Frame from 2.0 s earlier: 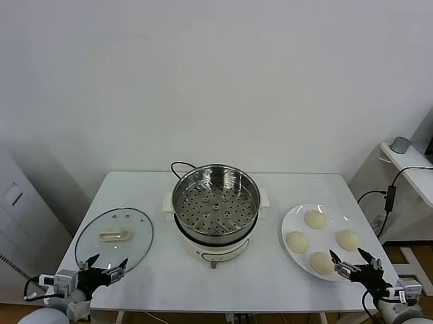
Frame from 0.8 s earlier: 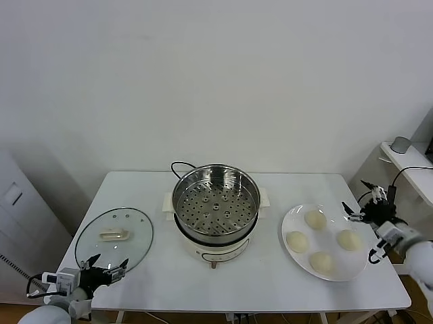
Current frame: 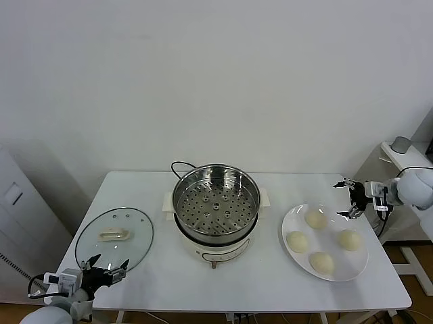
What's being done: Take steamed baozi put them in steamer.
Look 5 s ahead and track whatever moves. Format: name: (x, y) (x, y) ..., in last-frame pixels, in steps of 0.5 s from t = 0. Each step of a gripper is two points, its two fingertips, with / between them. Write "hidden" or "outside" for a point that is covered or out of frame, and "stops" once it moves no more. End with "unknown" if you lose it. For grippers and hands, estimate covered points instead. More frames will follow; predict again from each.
white steamed bun: (315, 219) (315, 219) (315, 219) (315, 219) (313, 217) (288, 192) (264, 168) (236, 166) (224, 178) (217, 187) (216, 189)
robot's right gripper: (336, 188)/(338, 213) (331, 199)/(337, 223) (318, 205)/(325, 227) (314, 211)/(319, 226) (315, 210)/(319, 222) (302, 179)/(308, 192) (263, 154)/(274, 164) (227, 164)/(240, 170) (217, 179)/(231, 182) (210, 188)/(224, 191) (206, 185)/(229, 190)

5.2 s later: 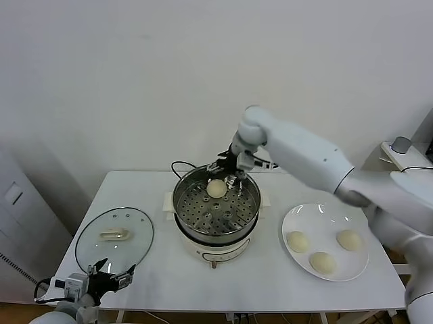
white steamed bun: (297, 242) (297, 242) (297, 242) (297, 242) (297, 241) (297, 241) (299, 239) (299, 222) (281, 197) (250, 198) (219, 199)
robot's right gripper: (212, 180)/(235, 186) (257, 175)/(280, 190) (296, 197)/(311, 220) (299, 213)/(311, 236) (296, 226)/(308, 249) (293, 232)/(303, 252) (297, 237)/(302, 249) (302, 217)/(308, 230) (270, 178)/(274, 192) (217, 176)/(219, 189) (202, 189)/(203, 202)

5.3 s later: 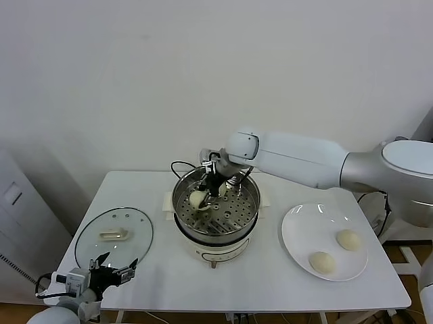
white steamed bun: (322, 263) (322, 263) (322, 263) (322, 263) (322, 263) (322, 263) (322, 263) (322, 263) (313, 225) (271, 182) (247, 188)
robot's right gripper: (200, 196)/(201, 209) (198, 190)/(200, 212) (244, 176)/(252, 200) (309, 207)/(322, 232) (327, 231)/(341, 257) (326, 243)/(339, 268) (321, 250)/(331, 271) (320, 257)/(327, 271) (314, 220)/(322, 234) (266, 171)/(277, 184) (222, 188)/(238, 194)

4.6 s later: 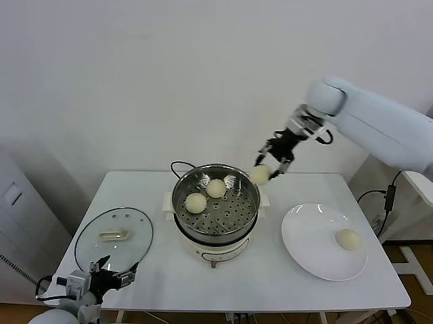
white steamed bun: (260, 174) (244, 192) (227, 209) (213, 223) stops
white steamed bun: (349, 240) (349, 240) (349, 240) (349, 240) (349, 240) (349, 240) (349, 240) (349, 240) (349, 240) (349, 240) (342, 229)
robot's right gripper: (255, 170)/(267, 182) (217, 194)/(233, 198) (207, 215)/(224, 215) (204, 225)/(224, 224) (207, 200)/(233, 203) (259, 169)/(282, 182) (316, 183)/(334, 203) (342, 204)/(357, 227) (346, 218)/(360, 240) (344, 226)/(358, 248) (344, 232)/(352, 247)

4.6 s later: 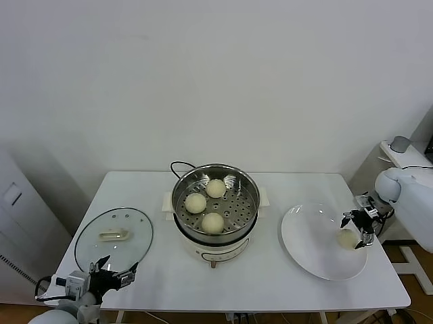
white steamed bun: (349, 240) (341, 227) (332, 214) (323, 201) (280, 182) (249, 183) (241, 193) (239, 199) (237, 202) stops
robot's left gripper: (108, 260)/(135, 266) (108, 261)/(135, 266) (108, 260)/(135, 265) (108, 259)/(135, 264) (108, 258)/(135, 264) (108, 257)/(136, 263) (107, 258)/(134, 263) (106, 259)/(133, 264) (104, 255)/(131, 260) (100, 244)/(128, 248) (89, 233)/(117, 240)
robot's right gripper: (344, 228)/(356, 248) (344, 233)/(352, 246) (348, 226)/(355, 238) (319, 196)/(325, 208) (277, 177)/(281, 189) (247, 177)/(250, 189) (240, 189)/(243, 201) (237, 191)/(241, 210) (240, 166)/(240, 188) (270, 124)/(255, 141) (306, 135)/(284, 144)

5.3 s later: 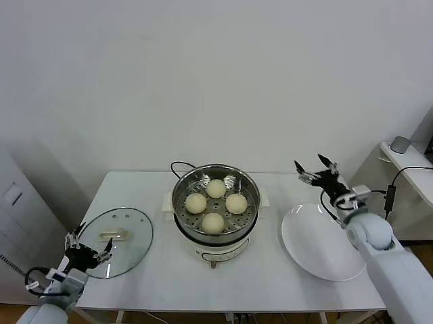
glass lid with cream handle: (114, 242) (114, 242) (114, 242) (114, 242) (114, 242) (111, 240) (104, 225) (107, 202) (133, 190) (167, 189) (186, 188)
robot's left gripper: (84, 227)/(110, 240) (92, 223)/(107, 241) (103, 224)/(110, 242) (105, 222)/(108, 239) (109, 218)/(111, 234) (109, 220)/(110, 227) (101, 210)/(101, 211) (98, 180)/(99, 182) (127, 169)/(127, 170) (162, 167)/(162, 169) (191, 170)/(191, 171)
robot's right gripper: (323, 154)/(300, 159) (343, 181)/(319, 183) (346, 191)/(321, 191) (344, 194)/(319, 195) (344, 197)/(319, 198) (342, 197)/(318, 197) stops

